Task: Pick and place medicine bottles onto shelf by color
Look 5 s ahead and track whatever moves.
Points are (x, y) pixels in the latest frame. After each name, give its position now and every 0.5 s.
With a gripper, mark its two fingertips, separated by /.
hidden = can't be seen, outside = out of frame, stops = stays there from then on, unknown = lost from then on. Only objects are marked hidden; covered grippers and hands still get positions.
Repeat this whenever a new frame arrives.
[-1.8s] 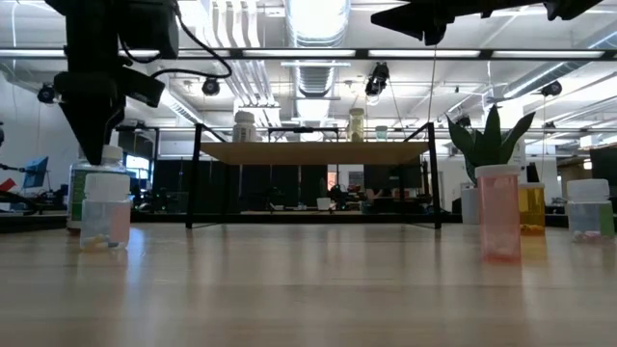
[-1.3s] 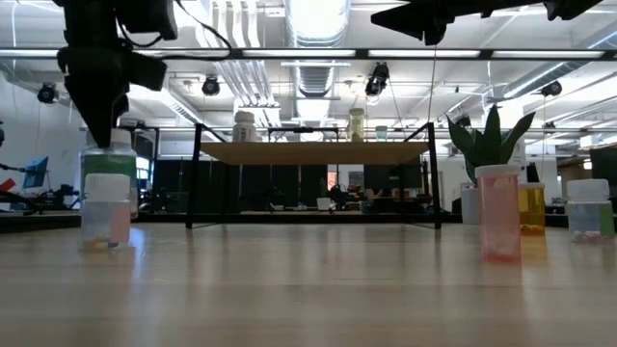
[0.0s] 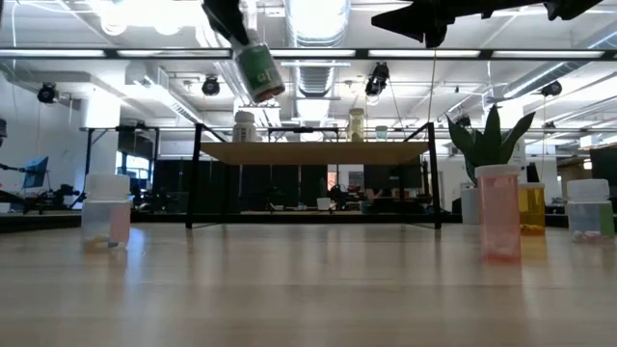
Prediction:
green-labeled bottle with white cap: (256, 67) (263, 84) (269, 79) (279, 70) (283, 72) (283, 74) (281, 77) (281, 77) (284, 76) (284, 74) (277, 77)
robot's left gripper: (245, 58)/(243, 51) (251, 74)/(248, 70) (257, 67)/(254, 62) (264, 59)/(261, 52) (268, 61)/(266, 55) (266, 64)/(263, 58) (266, 64)/(263, 58) (267, 63)/(264, 57) (267, 63)/(264, 57) (275, 56)/(273, 53) (258, 66)/(258, 63)
robot's right gripper: outside/(370, 22) outside/(370, 20) outside/(371, 5) outside/(372, 14) outside/(371, 17) outside/(371, 18) (359, 2)/(371, 22) (358, 4)/(371, 23) stops

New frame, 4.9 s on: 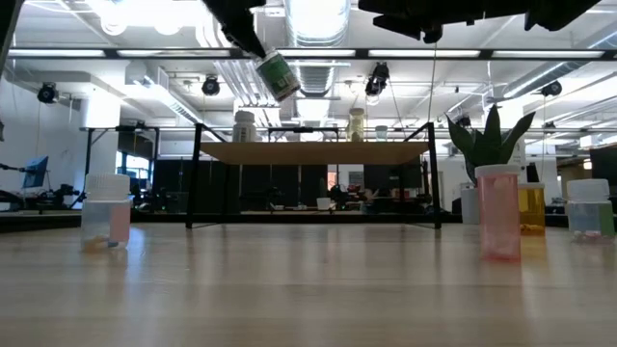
green-labeled bottle with white cap: (276, 74) (280, 88) (271, 95) (265, 91) (266, 85) (268, 82) (271, 85) (276, 89) (281, 98) (283, 109) (284, 105)
robot's left gripper: (260, 63)/(259, 61) (264, 78)/(263, 74) (254, 86)/(251, 81) (253, 83)/(250, 77) (252, 70)/(248, 64) (256, 68)/(251, 61) (257, 70)/(253, 62) (254, 52)/(252, 46) (244, 24)/(245, 20) (243, 38)/(244, 35) (259, 57)/(268, 51)
robot's right gripper: (358, 7)/(372, 23) (358, 17)/(371, 33) (352, 19)/(366, 33) (291, 40)/(309, 51) (259, 57)/(276, 69) (258, 64)/(271, 76) (263, 71)/(272, 79) (270, 77)/(281, 85) (277, 78)/(288, 88) (278, 92)/(289, 102) (278, 85)/(288, 95)

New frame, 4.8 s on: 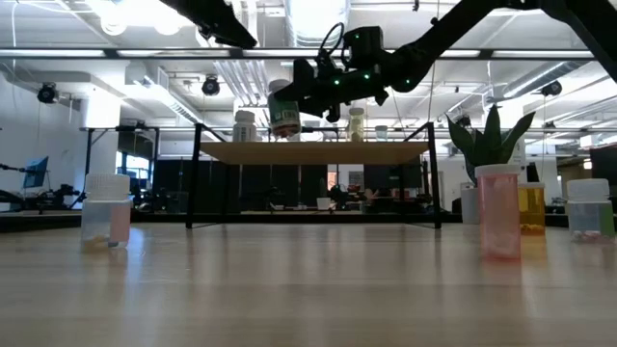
green-labeled bottle with white cap: (283, 109) (284, 98) (286, 98) (285, 99) (286, 102) (287, 101) (288, 109) (287, 117) (284, 123) stops
robot's left gripper: (252, 52)/(254, 50) (261, 66)/(275, 58) (271, 81)/(289, 74) (276, 82)/(290, 76) (276, 85)/(289, 80) (277, 82)/(290, 76) (278, 82)/(290, 77) (283, 102)/(296, 99) (277, 108)/(290, 106) (275, 112)/(289, 110) (270, 98)/(287, 94)
robot's right gripper: (278, 93)/(289, 103) (279, 83)/(289, 93) (281, 83)/(292, 92) (280, 83)/(291, 92) (279, 89)/(289, 97) (282, 87)/(296, 99) (303, 67)/(315, 79) (331, 44)/(341, 58) (340, 44)/(350, 59) (341, 42)/(351, 57) (347, 30)/(356, 47)

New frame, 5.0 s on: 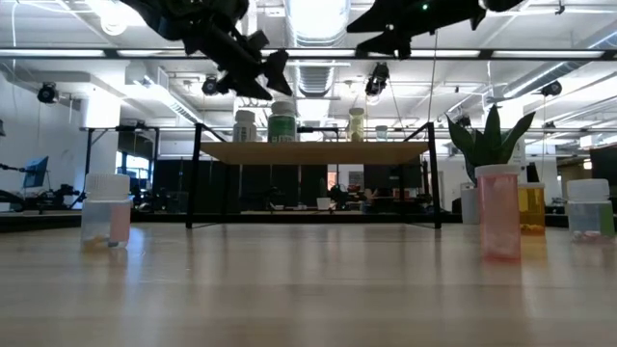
robot's left gripper: (270, 98)/(287, 94) (267, 51)/(278, 41) (236, 37)/(240, 16) (234, 40)/(233, 16) (244, 50)/(235, 23) (249, 27)/outside (258, 24)/outside stops
robot's right gripper: (347, 30)/(356, 47) (382, 32)/(383, 53) (398, 31)/(393, 55) (400, 31)/(394, 57) (440, 37)/(420, 69) (489, 7)/(453, 51) (535, 36)/(472, 96) (547, 123)/(485, 158) (528, 176)/(471, 192) (525, 191)/(469, 205) (502, 192)/(471, 199)

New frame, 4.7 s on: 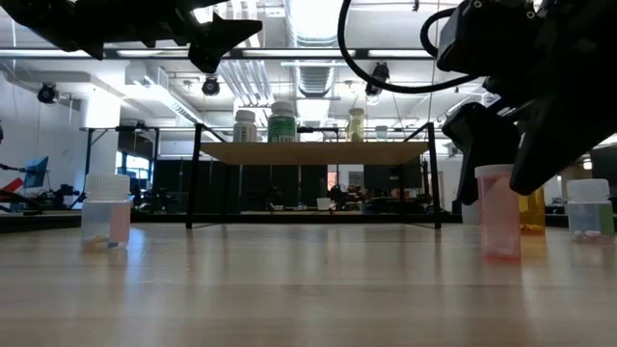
robot's left gripper: (258, 26)/outside (258, 26)/outside (258, 26)/outside (258, 27)/outside (258, 27)/outside (258, 26)/outside (257, 30)/(244, 0) (245, 2)/outside (246, 14)/outside stops
robot's right gripper: (513, 190)/(465, 201) (500, 193)/(473, 199) (497, 193)/(474, 198) (492, 155)/(470, 166) (488, 156)/(464, 168) (481, 135)/(453, 155) (486, 130)/(459, 154) (503, 138)/(471, 162) (510, 133)/(465, 165) (513, 191)/(463, 197) (509, 206)/(470, 208)

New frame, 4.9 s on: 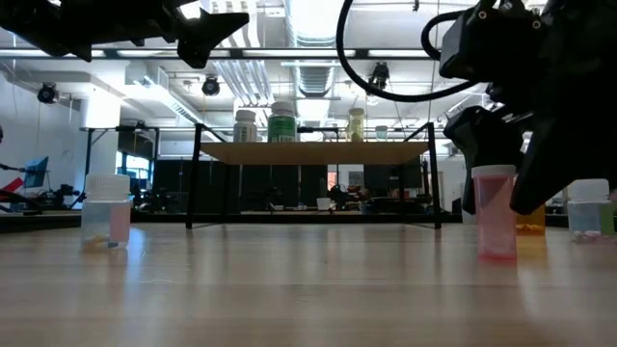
pink pill bottle: (496, 212) (476, 180) (457, 147) (438, 115) (371, 73) (355, 62) (372, 77) (381, 107) (389, 127) (389, 131) (389, 132)
robot's right gripper: (512, 208)/(469, 210) (501, 205)/(476, 207) (492, 184)/(474, 188) (444, 105)/(432, 115) (364, 58)/(362, 66) (348, 53)/(350, 57) (366, 72)/(370, 75) (376, 100)/(380, 103) (382, 121)/(387, 123) stops

